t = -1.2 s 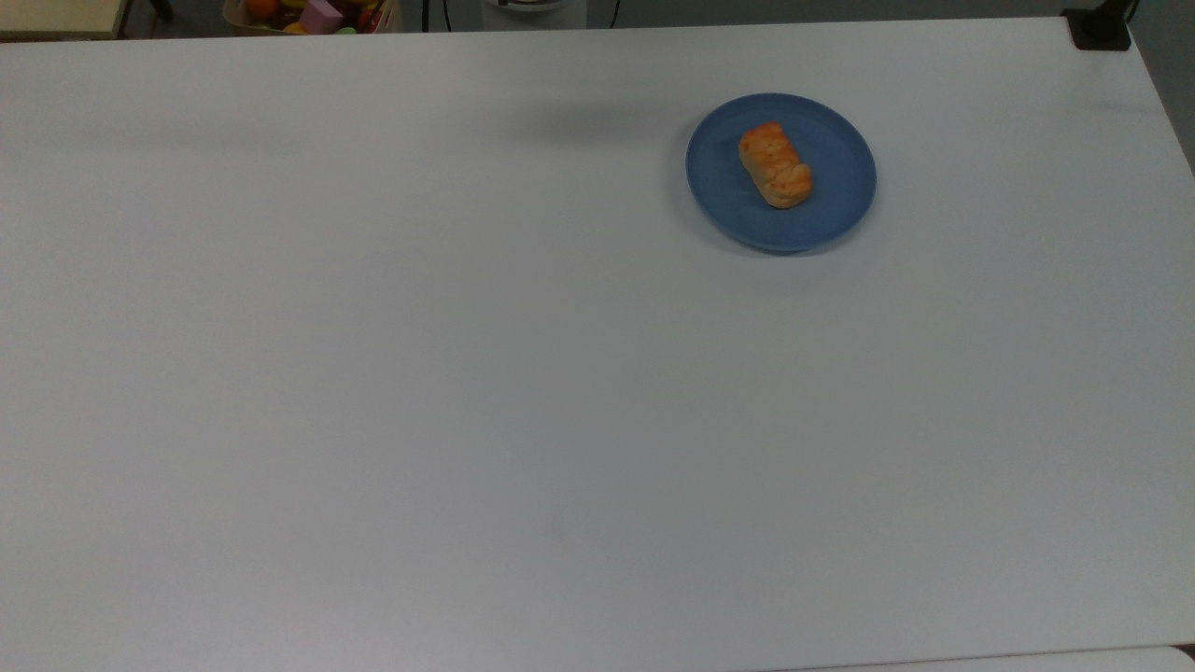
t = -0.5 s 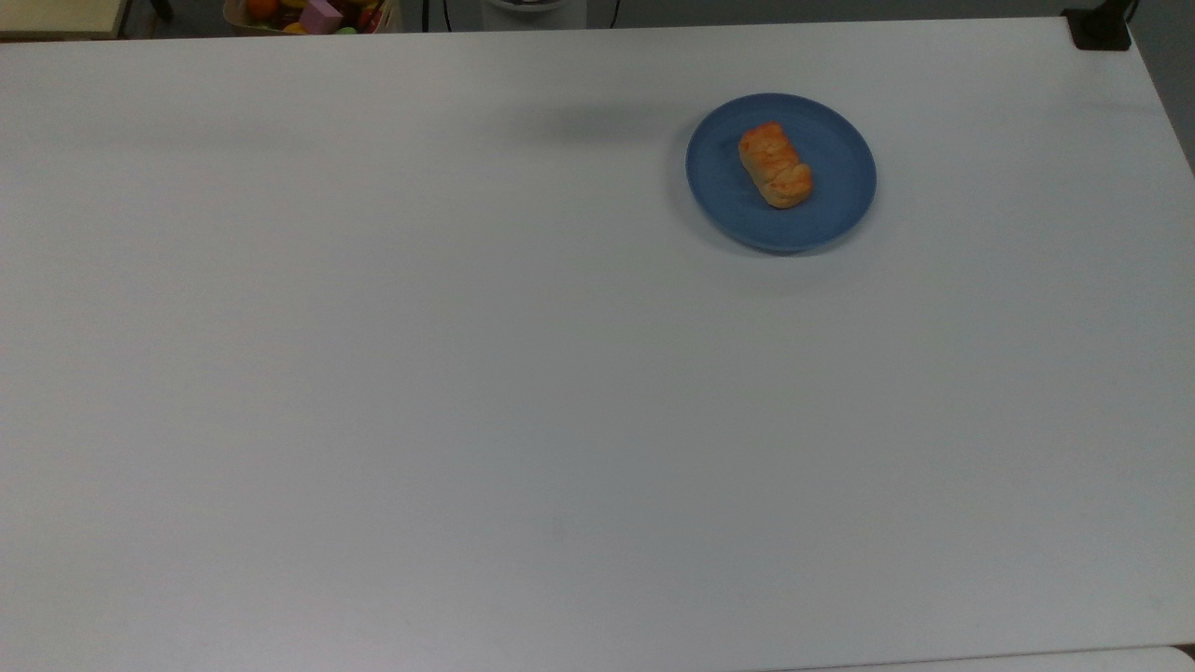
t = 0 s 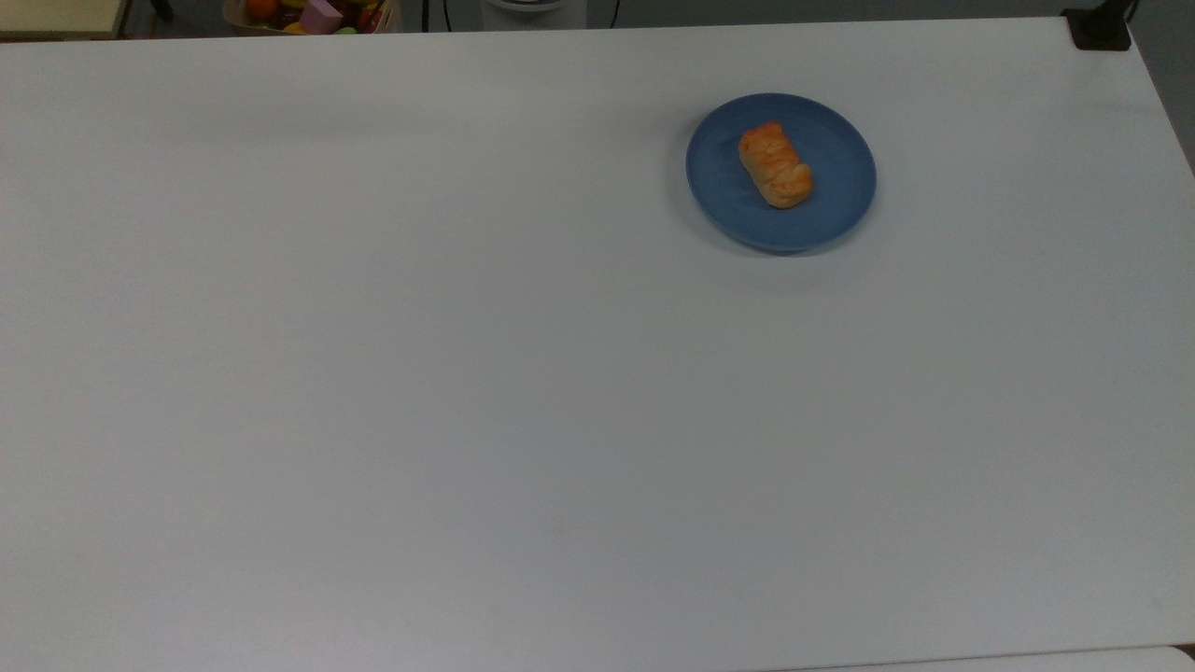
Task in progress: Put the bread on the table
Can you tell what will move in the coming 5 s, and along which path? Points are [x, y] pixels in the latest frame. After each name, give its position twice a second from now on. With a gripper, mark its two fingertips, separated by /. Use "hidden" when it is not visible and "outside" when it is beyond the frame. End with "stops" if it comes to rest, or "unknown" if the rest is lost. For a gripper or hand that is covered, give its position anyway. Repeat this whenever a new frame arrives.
golden bread roll: [775, 164] [775, 164] [775, 164] [775, 164] [775, 164] [774, 165] [775, 145] [764, 103] [644, 107] [470, 174] [411, 301]
gripper: outside [763, 1]/outside [761, 82]/[839, 70] [747, 154]/[818, 140] [742, 166]/[807, 153] [751, 171]/[791, 164] [762, 155]/[784, 151] [763, 86]/[788, 83] [635, 106]/[663, 105] [430, 153]/[462, 155] [379, 304]/[411, 307]

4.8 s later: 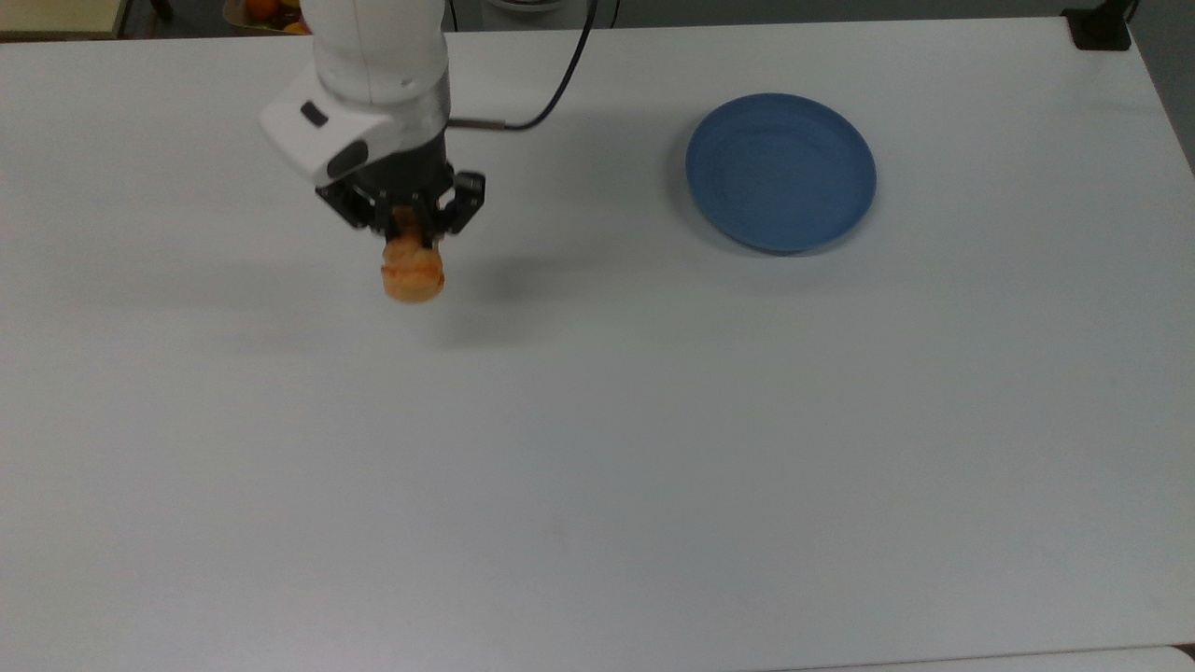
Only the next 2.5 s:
golden bread roll: [411, 254] [411, 376] [440, 424] [456, 444] stops
gripper: [392, 250]/[423, 252] [389, 373]/[421, 375] [430, 442]/[468, 444] [406, 436]/[489, 441] [383, 402]/[477, 408] [371, 198]/[472, 208]

